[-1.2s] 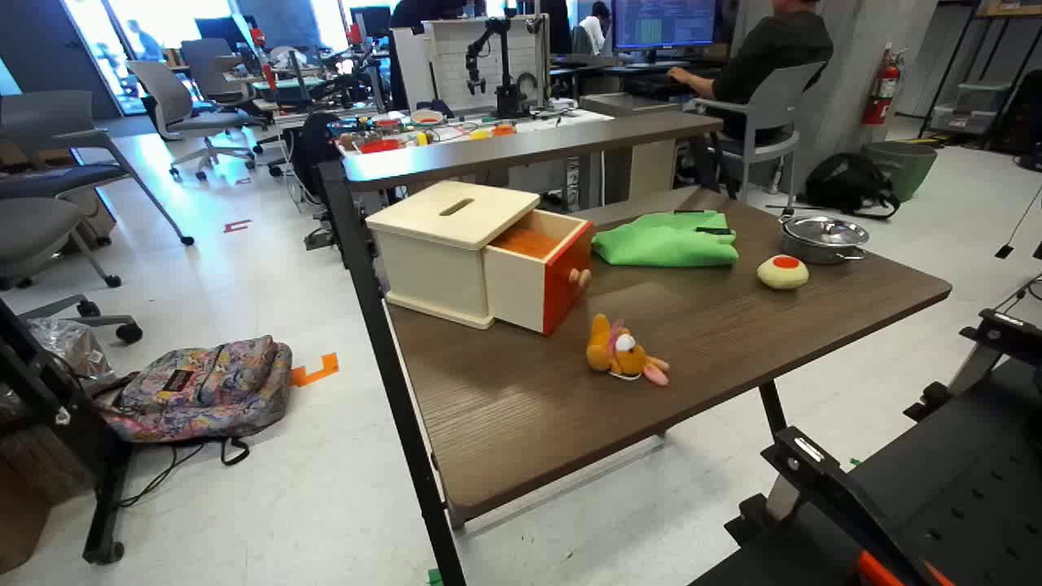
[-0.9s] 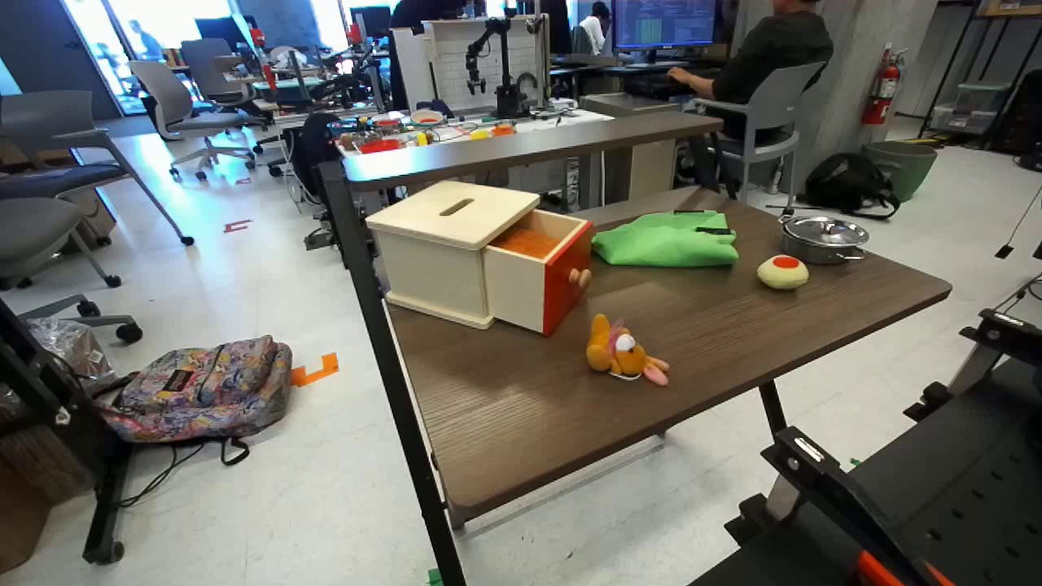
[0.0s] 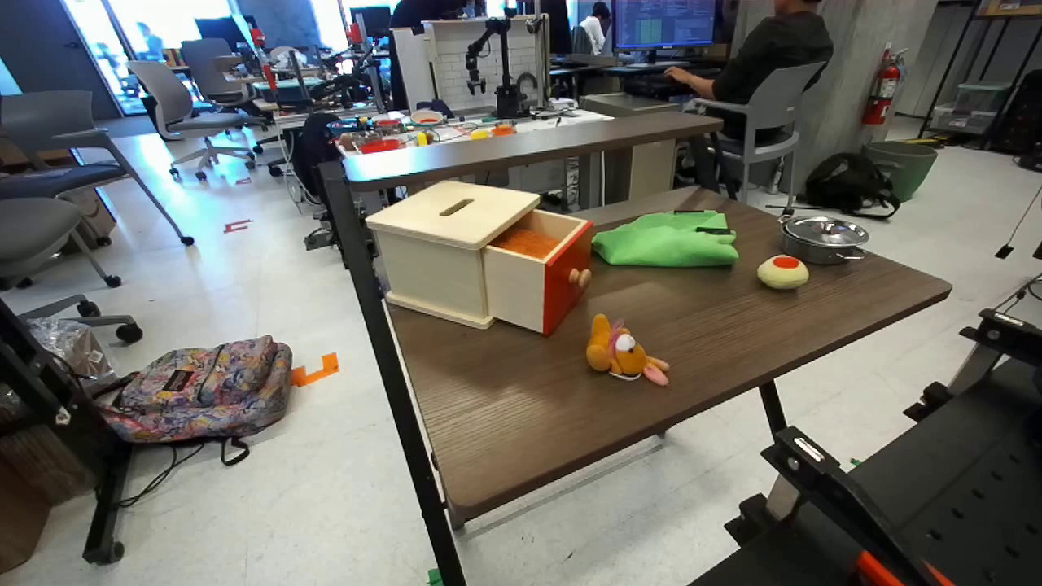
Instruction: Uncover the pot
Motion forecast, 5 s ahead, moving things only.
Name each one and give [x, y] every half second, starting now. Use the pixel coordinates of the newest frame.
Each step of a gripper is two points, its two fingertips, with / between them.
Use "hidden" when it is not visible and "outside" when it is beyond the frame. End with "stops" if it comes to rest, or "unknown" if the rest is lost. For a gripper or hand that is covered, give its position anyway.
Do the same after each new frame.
gripper: outside outside outside [898, 96]/[837, 99] [870, 153]/[813, 160] [865, 158]/[807, 165] [863, 178]/[803, 185] [859, 199]/[800, 207] [851, 216]/[797, 225] [829, 221]/[808, 225] [823, 224]/[822, 224]

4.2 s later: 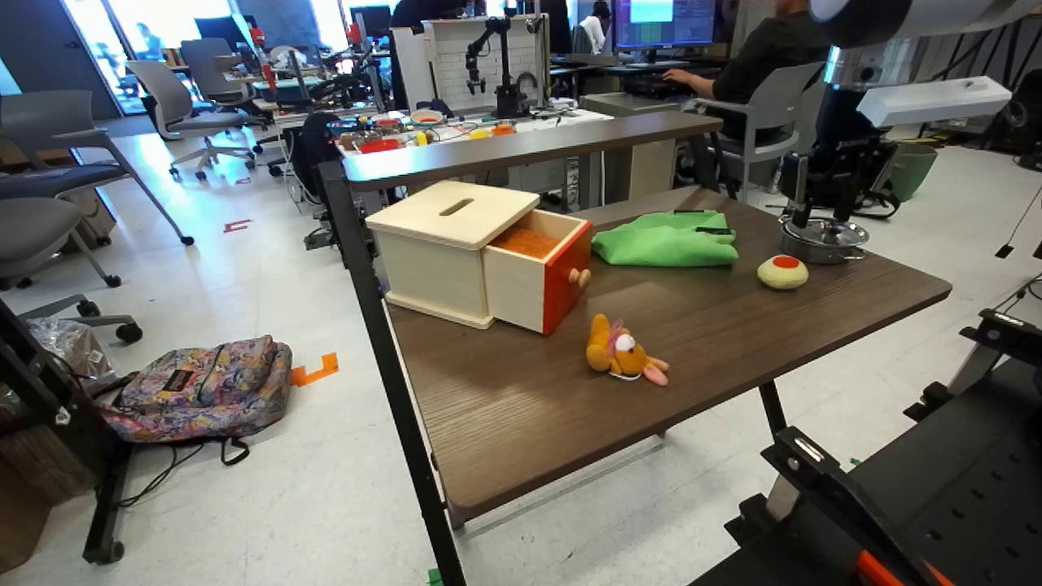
silver pot lid: [825, 231] [828, 232] [830, 232] [832, 233] [831, 233] [829, 233] [833, 221] [839, 196] [804, 223] [764, 267] [752, 294]
gripper: [839, 219]/[799, 226] [824, 223]/[817, 224] [827, 224]/[819, 226] [846, 220]/[806, 228] [851, 228]/[805, 238] [833, 228]/[817, 232] [836, 220]/[824, 223] [847, 184]/[836, 186] [810, 217]/[800, 221] [760, 262]/[750, 268] [754, 290]/[745, 297]

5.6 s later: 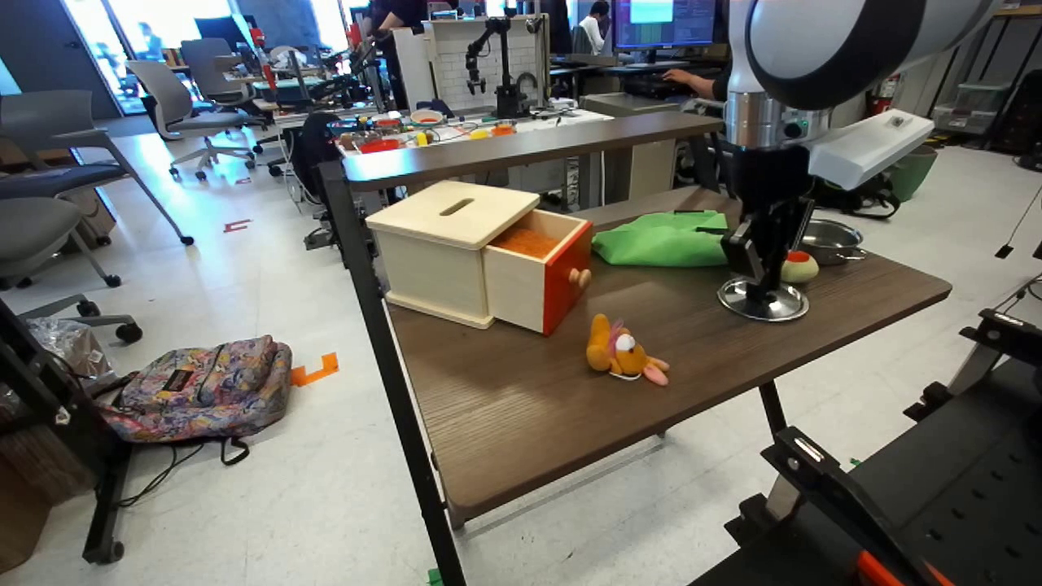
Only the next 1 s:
gripper: [768, 288]/[757, 297] [795, 278]/[762, 306] [803, 244]/[763, 273]

